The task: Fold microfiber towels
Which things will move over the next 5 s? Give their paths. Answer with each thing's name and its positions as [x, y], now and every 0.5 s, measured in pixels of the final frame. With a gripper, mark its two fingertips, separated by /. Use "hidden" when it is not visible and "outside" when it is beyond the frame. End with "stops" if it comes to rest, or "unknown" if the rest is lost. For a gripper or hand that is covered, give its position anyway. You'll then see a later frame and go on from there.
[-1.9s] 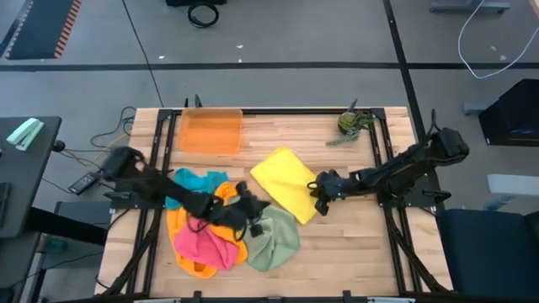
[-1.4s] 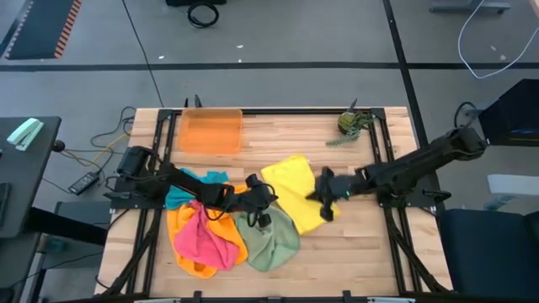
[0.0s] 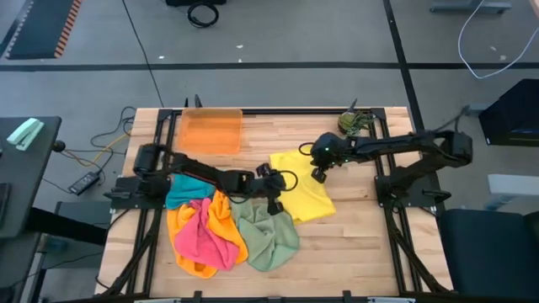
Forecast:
robot's left gripper: [284, 188]/[284, 188] [303, 193]/[303, 194] [294, 206]/[294, 206] [288, 207]/[288, 208] [296, 210]/[296, 210] [293, 220]/[293, 221] stops
robot's right gripper: [311, 163]/[311, 163] [311, 164]/[311, 164] [306, 181]/[306, 181] [309, 188]/[309, 188] [312, 176]/[312, 176] [317, 172]/[317, 172] [319, 160]/[319, 160] [324, 162]/[330, 157] [320, 162]/[327, 156] [313, 170]/[318, 162] [310, 174]/[310, 174]

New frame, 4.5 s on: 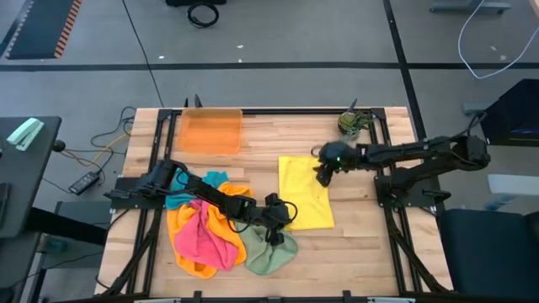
yellow microfiber towel: [305, 192] [303, 191] [302, 191] [301, 190] [300, 189] [299, 195] [301, 200] [303, 194] [304, 181] [304, 175] [304, 175]
robot's left gripper: [291, 221]/[291, 222] [292, 220]/[292, 220] [290, 219]/[290, 219] [287, 217]/[288, 217] [286, 217]/[286, 217] [273, 199]/[273, 199] [288, 193]/[288, 193] [292, 213]/[292, 214] [287, 183]/[287, 183] [289, 167]/[290, 168] [278, 207]/[278, 209]
robot's right gripper: [313, 170]/[318, 162] [310, 174]/[310, 174] [310, 174]/[310, 173] [310, 174]/[310, 174] [310, 174]/[310, 174] [311, 178]/[311, 178] [318, 176]/[318, 176] [323, 182]/[323, 182] [328, 185]/[328, 185] [330, 176]/[330, 176] [321, 168]/[321, 168]

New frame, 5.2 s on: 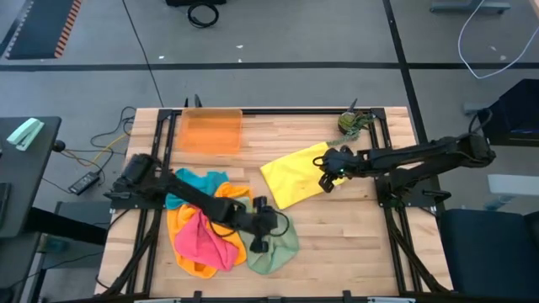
sage green microfiber towel: [265, 236] [255, 235] [245, 235] stops
robot's left gripper: [277, 225]/[277, 225] [252, 232]/[252, 232] [265, 203]/[265, 204] [279, 201]/[280, 202] [280, 200]/[281, 200] [290, 196]/[290, 197] [286, 188]/[286, 188] [293, 181]/[294, 181] [295, 179]/[295, 179] [292, 192]/[292, 193] [285, 192]/[285, 193]
robot's right gripper: [320, 169]/[320, 169] [324, 174]/[324, 174] [314, 188]/[314, 187] [314, 181]/[314, 181] [318, 185]/[318, 185] [319, 186]/[319, 186] [328, 195]/[328, 194] [324, 193]/[324, 193] [322, 187]/[322, 187] [309, 186]/[309, 186] [313, 198]/[313, 198]

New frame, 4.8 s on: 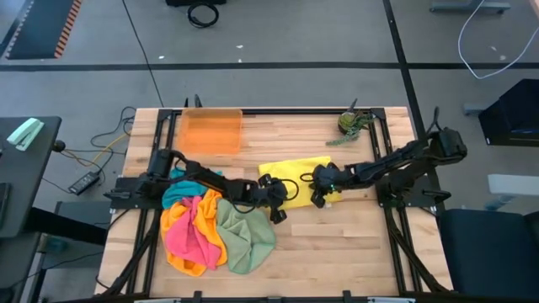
yellow microfiber towel: [299, 182] [308, 189] [308, 189] [304, 192] stops
robot's left gripper: [286, 197]/[286, 198] [286, 189]/[286, 190] [286, 192]/[286, 192] [282, 180]/[282, 180] [290, 185]/[290, 186] [291, 211]/[292, 211] [292, 215]/[292, 216] [291, 217]/[291, 217] [294, 231]/[294, 231] [289, 230]/[286, 241] [288, 226]/[286, 233]
robot's right gripper: [312, 190]/[312, 190] [313, 198]/[313, 198] [318, 187]/[318, 187] [314, 203]/[314, 203] [314, 197]/[314, 197] [322, 216]/[322, 216] [327, 219]/[327, 218] [330, 223]/[330, 223] [332, 226]/[332, 225] [333, 230]/[331, 221] [333, 230]/[331, 221]

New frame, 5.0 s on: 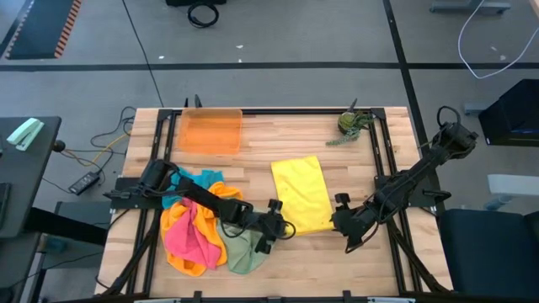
yellow microfiber towel: [302, 195] [302, 196] [304, 199] [305, 200] [305, 199] [305, 199] [305, 199] [306, 199] [307, 200] [308, 206] [320, 214]
robot's left gripper: [288, 226]/[286, 233] [291, 231]/[291, 231] [299, 244]/[299, 244] [301, 241]/[300, 247] [308, 244]/[306, 255] [309, 236]/[308, 247] [305, 237]/[305, 244] [303, 239]/[303, 241] [303, 239]/[303, 240] [302, 246]/[302, 247] [301, 233]/[301, 233]
robot's right gripper: [333, 230]/[331, 221] [333, 230]/[331, 221] [333, 230]/[331, 221] [333, 230]/[331, 221] [333, 230]/[331, 221] [333, 230]/[331, 221] [337, 231]/[334, 223] [347, 227]/[342, 218] [347, 226]/[344, 219] [346, 230]/[346, 230] [340, 221]/[340, 221]

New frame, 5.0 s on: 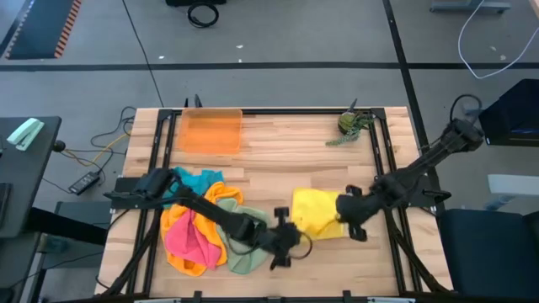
yellow microfiber towel: [320, 214] [319, 204] [319, 198] [320, 193] [320, 192] [320, 192] [320, 192] [320, 191] [320, 191] [319, 189] [318, 187]
robot's left gripper: [301, 233]/[301, 233] [305, 194]/[305, 194] [305, 187]/[305, 188] [305, 182]/[305, 182] [307, 182]/[307, 183] [306, 182]/[307, 183] [306, 183]/[307, 183] [307, 183]/[307, 183] [307, 190]/[307, 190] [303, 181]/[303, 182] [299, 178]/[300, 178]
robot's right gripper: [340, 221]/[340, 221] [342, 197]/[342, 197] [340, 185]/[341, 184] [335, 193]/[338, 183] [344, 184]/[351, 178] [340, 184]/[348, 177] [334, 186]/[341, 181] [339, 182]/[339, 182] [336, 177]/[336, 177] [334, 167]/[334, 167] [332, 167]/[332, 167]

